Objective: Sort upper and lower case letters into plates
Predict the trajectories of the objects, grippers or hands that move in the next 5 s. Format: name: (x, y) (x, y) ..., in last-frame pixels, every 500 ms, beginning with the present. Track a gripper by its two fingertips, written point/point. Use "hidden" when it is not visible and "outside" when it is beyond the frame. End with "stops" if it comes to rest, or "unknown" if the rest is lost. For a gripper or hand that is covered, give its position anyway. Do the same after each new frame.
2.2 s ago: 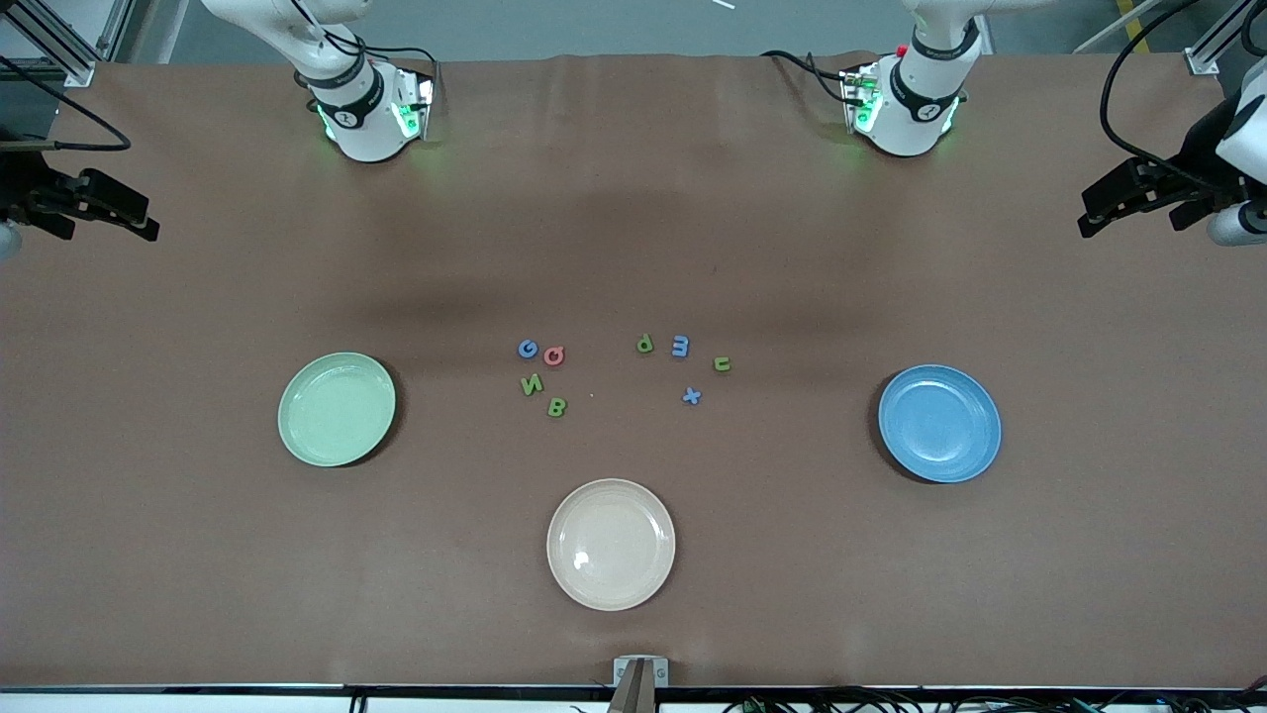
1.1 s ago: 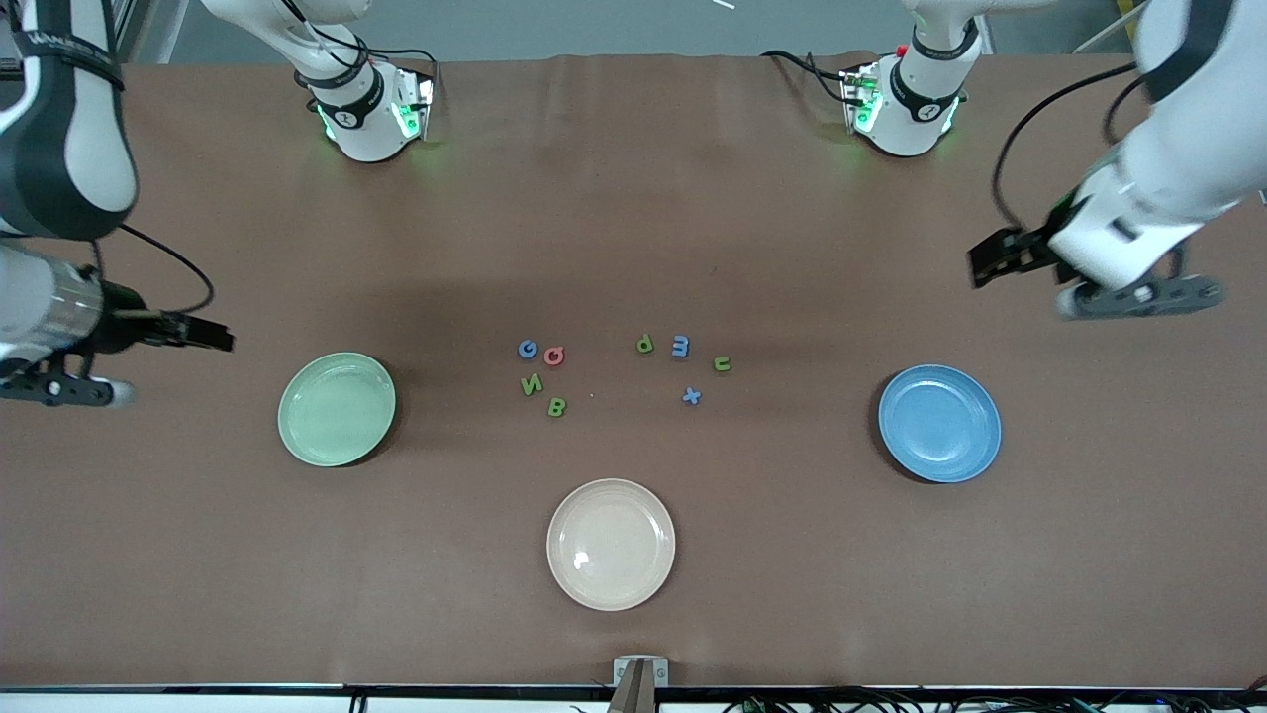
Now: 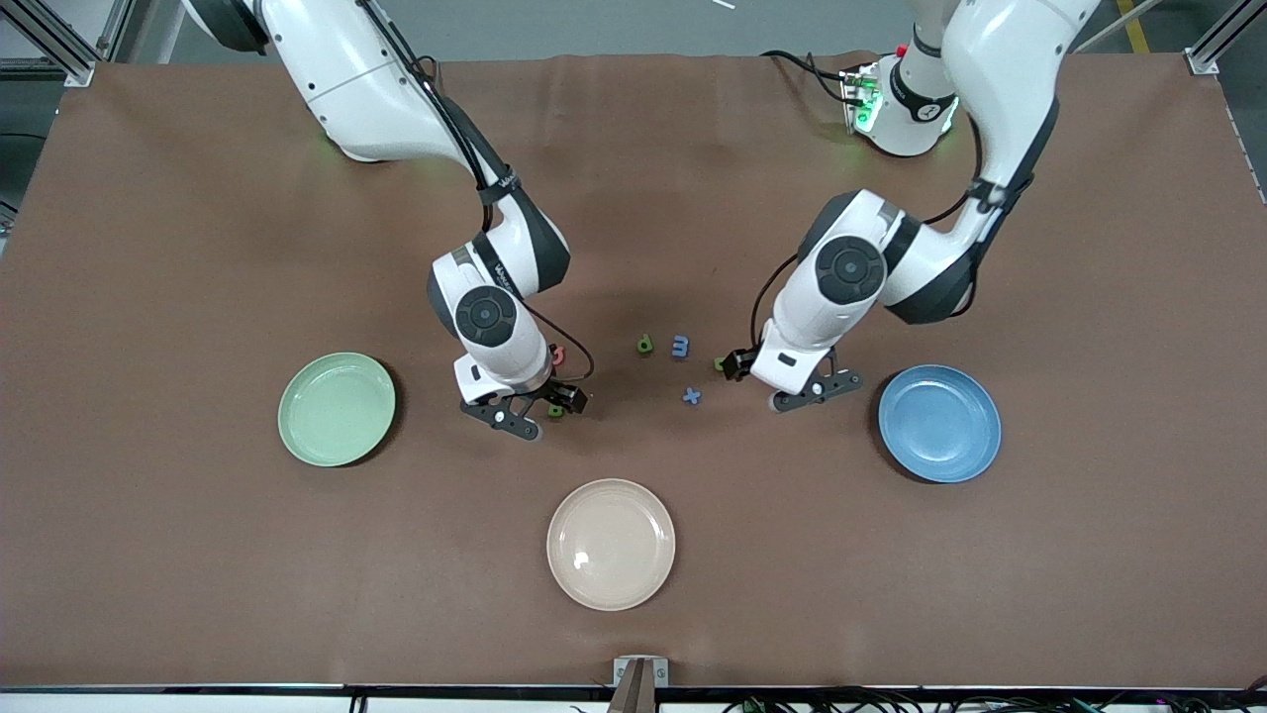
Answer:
green letter B: (556, 408) (556, 408) (556, 408) (556, 408) (556, 408) hidden hidden hidden (342, 387) stops
green letter u: (723, 364) hidden hidden hidden hidden hidden hidden hidden hidden hidden (942, 412)
robot's left gripper: (738, 376)/(789, 361) (703, 375)/(746, 359) (697, 368)/(734, 353) (697, 367)/(732, 353) (703, 369)/(736, 358) (703, 367)/(735, 357) (707, 367)/(732, 358) (719, 370)/(733, 365) (875, 413)/(890, 405) (952, 413)/(965, 406) (922, 427)/(962, 407)
robot's right gripper: (525, 387)/(572, 406) (528, 393)/(573, 410) (538, 399)/(578, 414) (548, 403)/(575, 413) (552, 410)/(566, 415) (435, 433)/(451, 436) (313, 406)/(329, 407) (332, 389)/(347, 389) (330, 387)/(351, 387) (332, 392)/(383, 396) (469, 378)/(520, 380)

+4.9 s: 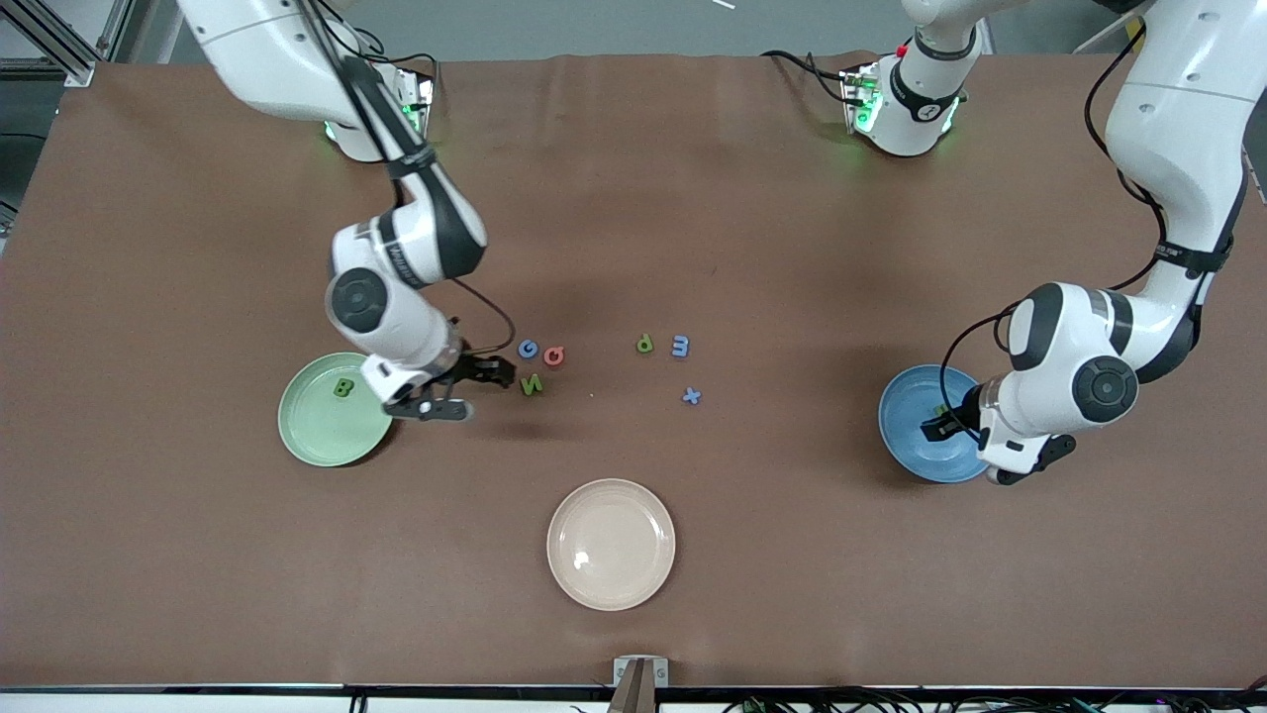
green letter N: (531, 384) (531, 384) (531, 384) (531, 384) (531, 384) hidden hidden (354, 408) stops
robot's left gripper: (930, 427)/(964, 408) (835, 406)/(885, 382) (707, 396)/(751, 366) (675, 410)/(703, 372) (679, 410)/(700, 380) (684, 406)/(694, 391) (721, 427)/(728, 414) (858, 447)/(866, 435) (946, 432)/(956, 420) (940, 433)/(963, 408) (850, 412)/(893, 377)
robot's right gripper: (453, 380)/(504, 382) (502, 379)/(548, 379) (507, 380)/(548, 380) (515, 383)/(546, 383) (520, 388)/(538, 387) (486, 393)/(504, 393) (373, 416)/(391, 414) (348, 413)/(365, 410) (344, 412)/(372, 407) (360, 385)/(412, 387) (476, 347)/(526, 355)

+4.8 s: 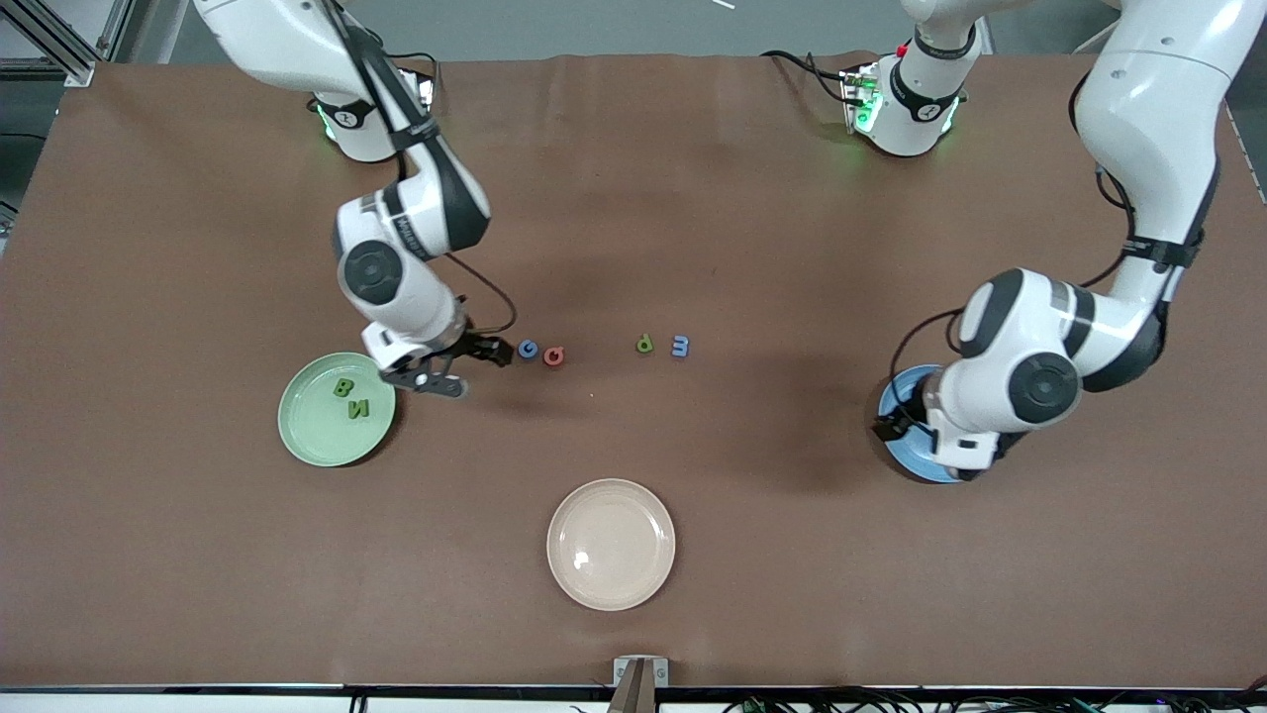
blue letter m: (679, 347) hidden hidden hidden hidden hidden hidden hidden hidden hidden (921, 428)
robot's left gripper: (886, 424)/(927, 388) (770, 379)/(819, 354) (698, 349)/(744, 340) (665, 335)/(706, 334) (664, 339)/(697, 339) (671, 345)/(695, 345) (694, 364)/(709, 364) (809, 424)/(825, 420) (917, 434)/(932, 429) (911, 429)/(950, 414) (795, 390)/(849, 378)
robot's right gripper: (448, 352)/(498, 361) (513, 351)/(558, 358) (502, 359)/(546, 371) (497, 353)/(540, 364) (507, 345)/(549, 355) (520, 348)/(537, 352) (478, 363)/(497, 366) (328, 401)/(347, 399) (298, 407)/(316, 404) (304, 407)/(326, 404) (318, 396)/(368, 395)

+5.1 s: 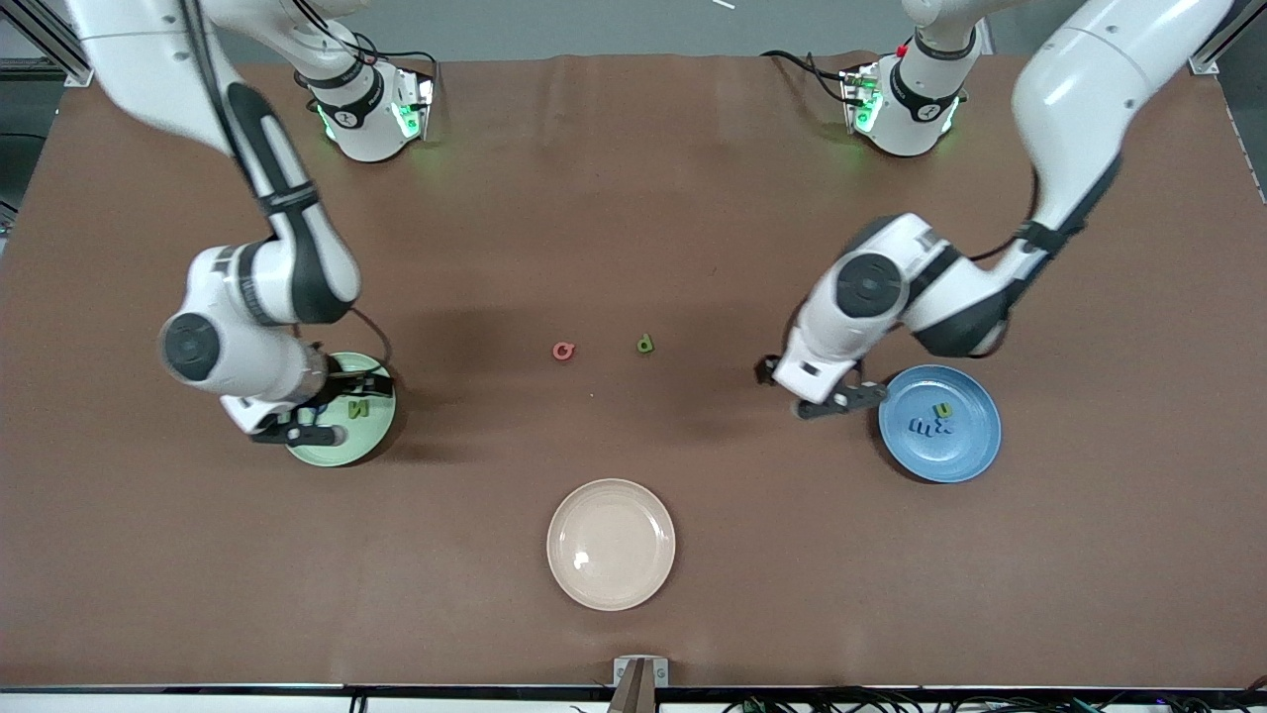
red letter Q: (562, 351) hidden hidden (562, 351) (562, 351) hidden hidden hidden hidden hidden (333, 422)
green letter p: (643, 345) (643, 345) hidden hidden hidden hidden hidden hidden hidden hidden (920, 415)
robot's left gripper: (775, 382)/(828, 370) (663, 344)/(711, 330) (627, 346)/(663, 329) (634, 349)/(662, 334) (631, 352)/(657, 339) (635, 354)/(657, 343) (640, 355)/(652, 349) (738, 410)/(750, 400) (872, 433)/(885, 423) (941, 428)/(954, 419) (930, 436)/(963, 412)
robot's right gripper: (337, 391)/(388, 392) (498, 347)/(546, 357) (528, 344)/(571, 356) (537, 343)/(574, 353) (550, 348)/(569, 353) (498, 373)/(517, 377) (347, 406)/(367, 405) (315, 420)/(335, 418) (319, 424)/(338, 422) (310, 426)/(345, 422) (270, 395)/(323, 394)

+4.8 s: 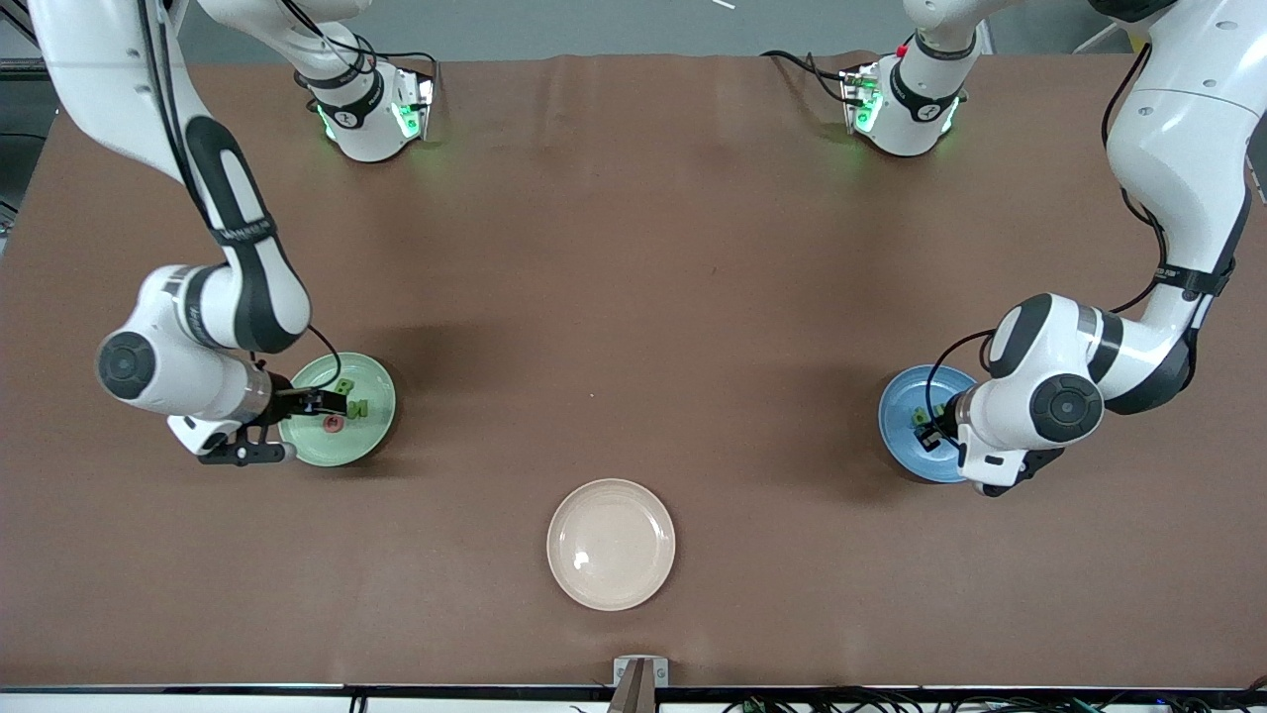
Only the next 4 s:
robot's left gripper: (927, 429)/(950, 414) (969, 443)/(1023, 411) (1032, 392)/(1108, 364) (1053, 312)/(1135, 291) (1108, 222)/(1191, 208) (1089, 202)/(1171, 191) (1086, 223)/(1169, 213) (1086, 227)/(1170, 217) (1081, 232)/(1164, 222)
robot's right gripper: (291, 413)/(342, 411) (175, 361)/(238, 364) (87, 354)/(159, 361) (98, 334)/(169, 341) (69, 276)/(142, 282) (79, 227)/(152, 230) (76, 214)/(150, 217) (79, 218)/(157, 220) (62, 224)/(142, 227)

